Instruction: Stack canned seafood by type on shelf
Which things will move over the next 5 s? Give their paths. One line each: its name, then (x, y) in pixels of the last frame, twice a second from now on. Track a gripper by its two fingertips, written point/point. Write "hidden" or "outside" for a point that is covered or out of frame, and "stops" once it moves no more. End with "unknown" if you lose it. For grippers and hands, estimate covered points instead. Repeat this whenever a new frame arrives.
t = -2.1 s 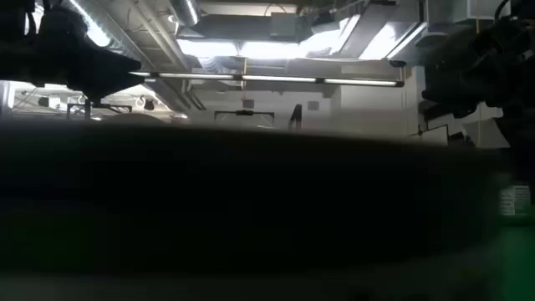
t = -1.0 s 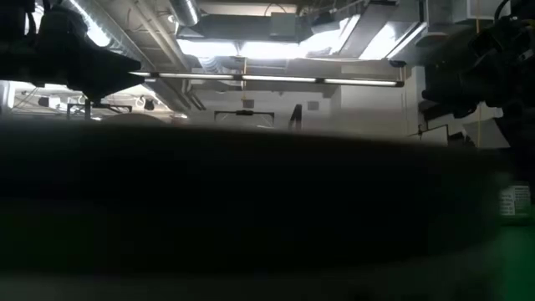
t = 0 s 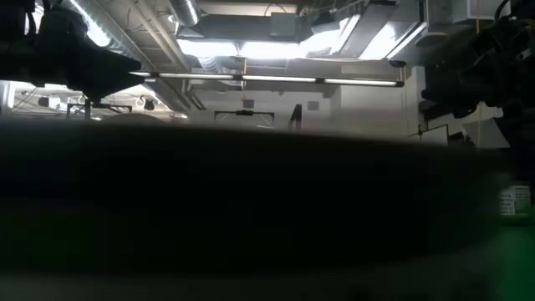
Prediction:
robot's right gripper: (428, 89)/(420, 96) (418, 85)/(414, 95) (414, 88)/(411, 107) (397, 56)/(390, 75) (337, 76)/(334, 79) (277, 104)/(276, 97) (271, 139)/(267, 130) (276, 149)/(271, 142) (280, 173)/(274, 162) stops

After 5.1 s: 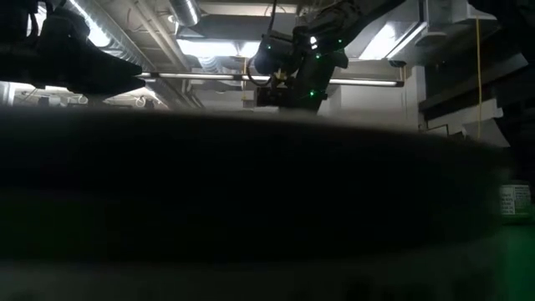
round pull-tab tuna can: hidden hidden (241, 93) (245, 87) (238, 70) (235, 58) stops
robot's left gripper: (145, 83)/(141, 72) (145, 83)/(141, 72) (145, 83)/(141, 72) (145, 58)/(140, 39) (144, 16)/(145, 12) (197, 11)/(199, 35) (228, 18)/(229, 49) (227, 38)/(226, 66) (230, 46)/(229, 73) stops
robot's right gripper: (279, 168)/(274, 165) (247, 117)/(244, 117) (238, 88)/(240, 94) (241, 77)/(245, 88) (233, 52)/(237, 69) (232, 50)/(237, 68) (232, 49)/(237, 67) (233, 46)/(238, 65) (232, 45)/(237, 64) (230, 44)/(235, 63) (229, 45)/(235, 69)

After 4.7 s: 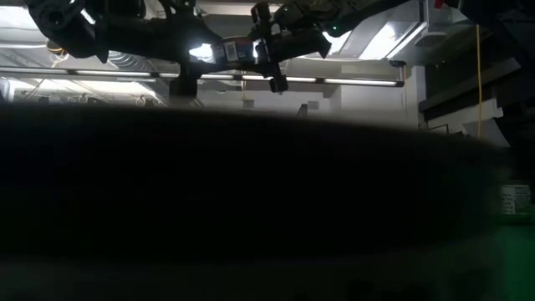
round pull-tab tuna can: (233, 54) (234, 59) (247, 71) (268, 88) hidden hidden hidden hidden hidden hidden hidden
robot's left gripper: (231, 49)/(230, 68) (231, 51)/(230, 70) (233, 63)/(231, 83) (268, 82)/(265, 101) (264, 119)/(261, 135) (259, 139)/(255, 154) (260, 139)/(257, 154) (262, 143)/(257, 157) (255, 149)/(249, 163) stops
robot's right gripper: (230, 45)/(235, 66) (233, 46)/(238, 72) (244, 48)/(247, 70) (258, 18)/(257, 40) outside outside outside outside/(265, 2) outside/(269, 23) outside/(270, 24) (280, 11)/(279, 39)

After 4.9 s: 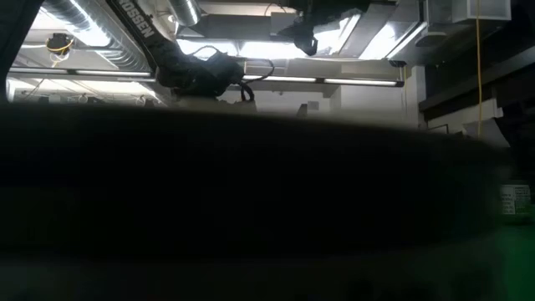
robot's left gripper: (251, 152)/(249, 166) (262, 148)/(260, 160) (266, 120)/(265, 130) (263, 99)/(253, 104) (284, 78)/(259, 80) (286, 109)/(255, 118) (281, 128)/(248, 141) (271, 139)/(234, 153) (263, 144)/(235, 154) (262, 143)/(239, 151) (284, 64)/(270, 70)
robot's right gripper: (279, 6)/(277, 34) (284, 19)/(283, 45) (298, 36)/(298, 59) (319, 34)/(315, 56) (354, 35)/(349, 55) (362, 79)/(358, 97) (361, 88)/(357, 105) stops

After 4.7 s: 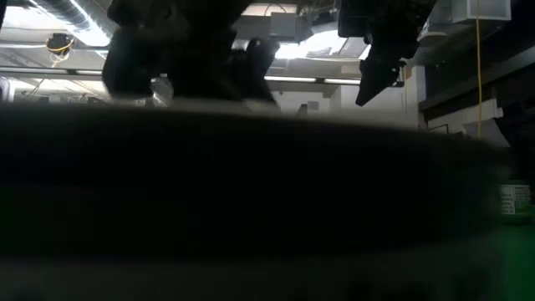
robot's left gripper: (277, 115)/(258, 122) (267, 52)/(258, 60) (236, 83)/(232, 93) (213, 122)/(212, 131) (223, 146)/(221, 156) (228, 153)/(226, 163) (228, 154)/(226, 164) (231, 151)/(229, 161) (226, 154)/(224, 164) stops

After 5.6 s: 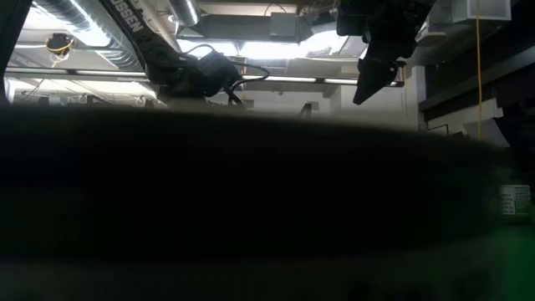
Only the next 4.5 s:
robot's left gripper: (226, 152)/(226, 167) (237, 143)/(235, 159) (247, 114)/(249, 129) (262, 91)/(263, 90) (271, 99)/(261, 90) (281, 129)/(271, 123) (283, 143)/(275, 138) (284, 152)/(275, 147) (281, 149)/(276, 143) (271, 109)/(272, 96)
robot's right gripper: (359, 87)/(355, 104) (358, 87)/(355, 104) (352, 83)/(349, 101) (345, 78)/(343, 97) (345, 78)/(343, 97) (345, 78)/(343, 97) (345, 78)/(343, 97) (345, 79)/(343, 97) (346, 79)/(343, 98) (343, 71)/(339, 89)

